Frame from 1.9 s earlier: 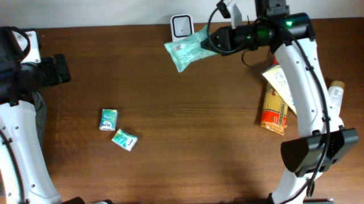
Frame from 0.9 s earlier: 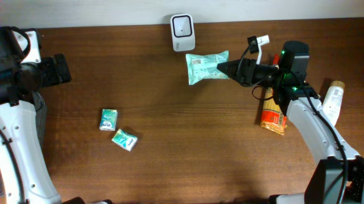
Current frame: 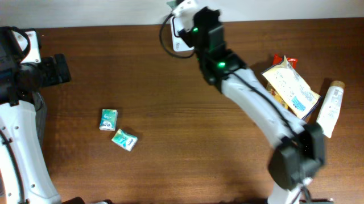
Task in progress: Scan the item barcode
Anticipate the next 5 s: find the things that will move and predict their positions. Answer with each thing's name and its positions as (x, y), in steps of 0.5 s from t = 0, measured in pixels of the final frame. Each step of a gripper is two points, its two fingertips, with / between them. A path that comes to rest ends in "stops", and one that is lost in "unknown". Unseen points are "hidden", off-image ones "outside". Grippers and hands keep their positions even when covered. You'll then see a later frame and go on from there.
mint green wipes packet: (177, 7) (185, 16) (184, 16) (177, 25) (195, 51) (257, 89) (302, 121) (305, 126) stops
small teal tissue pack: (125, 139) (125, 139) (125, 139) (125, 139) (125, 139) (125, 139) (125, 139) (125, 139) (125, 139) (129, 136) (135, 131)
robot's right gripper: (191, 9)/(191, 9) (186, 16)/(186, 16) (188, 15)/(188, 15) (179, 19)/(180, 19) (210, 52)/(210, 51) (297, 91)/(297, 91) (289, 83)/(307, 92) (162, 88)/(175, 84) (123, 140)/(132, 131) (140, 126)/(140, 126) (145, 115)/(150, 111)

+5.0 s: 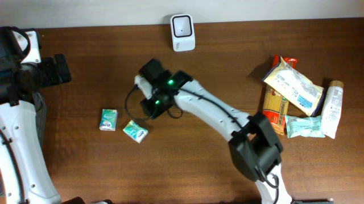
small teal tissue pack: (135, 131) (135, 131) (134, 130) (158, 117) hidden hidden hidden (160, 108) (167, 117) stops
robot's right gripper: (145, 115)/(150, 111) (140, 136)/(149, 131) (143, 133)/(143, 133) (177, 109)/(177, 109) (144, 125)/(151, 115) (148, 122)/(154, 113) (150, 118)/(150, 118) (154, 108)/(154, 108) (172, 110)/(178, 109) (179, 110)/(186, 107) (172, 118)/(179, 114)

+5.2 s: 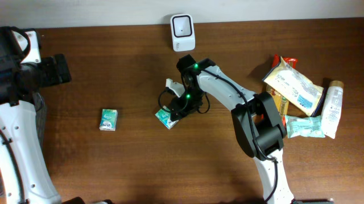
small teal tissue pack: (167, 117) (166, 118) (164, 120) (162, 114) (173, 89) (187, 60) hidden hidden hidden hidden hidden
robot's right gripper: (172, 120)/(179, 117) (170, 117)/(175, 115) (165, 124)/(175, 123) (168, 124)/(168, 124) (192, 72)/(192, 72) (193, 68)/(193, 68) (188, 12)/(189, 12) (192, 30)/(192, 30) (188, 27)/(189, 26) (186, 17)/(186, 17) (187, 26)/(187, 26)

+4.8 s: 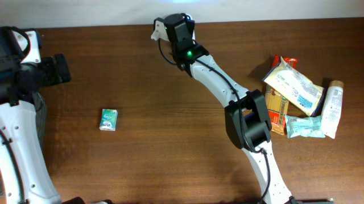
small teal tissue pack: (109, 120) (109, 120) (109, 120) (109, 120) (109, 120) (109, 120) (108, 120) (107, 126) (144, 112) (170, 100) (172, 101)
robot's right gripper: (184, 22)/(184, 22) (186, 28)/(186, 28) (225, 53)/(226, 53) (292, 96)/(307, 102) (166, 69)/(179, 67) (110, 116)/(122, 107) (104, 122)/(114, 109) (111, 126)/(117, 120) (135, 106)/(135, 106) (185, 87)/(194, 84) (185, 94)/(187, 94)

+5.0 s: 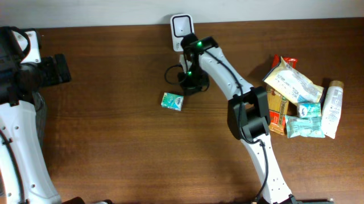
small teal tissue pack: (172, 101) (169, 103) (163, 105) (163, 106) (175, 82) (203, 48) (200, 56) hidden hidden hidden (278, 61)
robot's right gripper: (185, 94)/(187, 94) (182, 96)/(185, 95) (171, 100)/(180, 95) (168, 108)/(169, 108) (181, 83)/(181, 83) (210, 52)/(210, 52) (204, 54)/(204, 54) (188, 5)/(188, 4) (187, 26)/(187, 26) (177, 44)/(177, 44) (255, 51)/(256, 51)

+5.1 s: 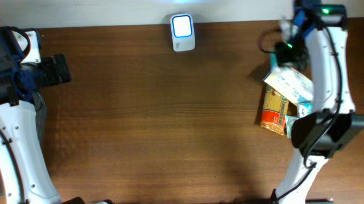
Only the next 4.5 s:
small teal tissue pack: (278, 61) (289, 107) stops
robot's left gripper: (28, 75)/(65, 68) (28, 75)/(65, 67) (28, 75)/(65, 68) (28, 75)/(65, 68) (28, 75)/(65, 67) (28, 75)/(65, 68) (28, 75)/(65, 68) (61, 65)/(100, 66) (72, 104)/(110, 104) (92, 127)/(124, 131)
robot's right gripper: (281, 63)/(281, 63) (263, 81)/(288, 85) (255, 122)/(288, 99) (288, 118)/(335, 101) (255, 124)/(287, 113) (251, 127)/(282, 118) stops

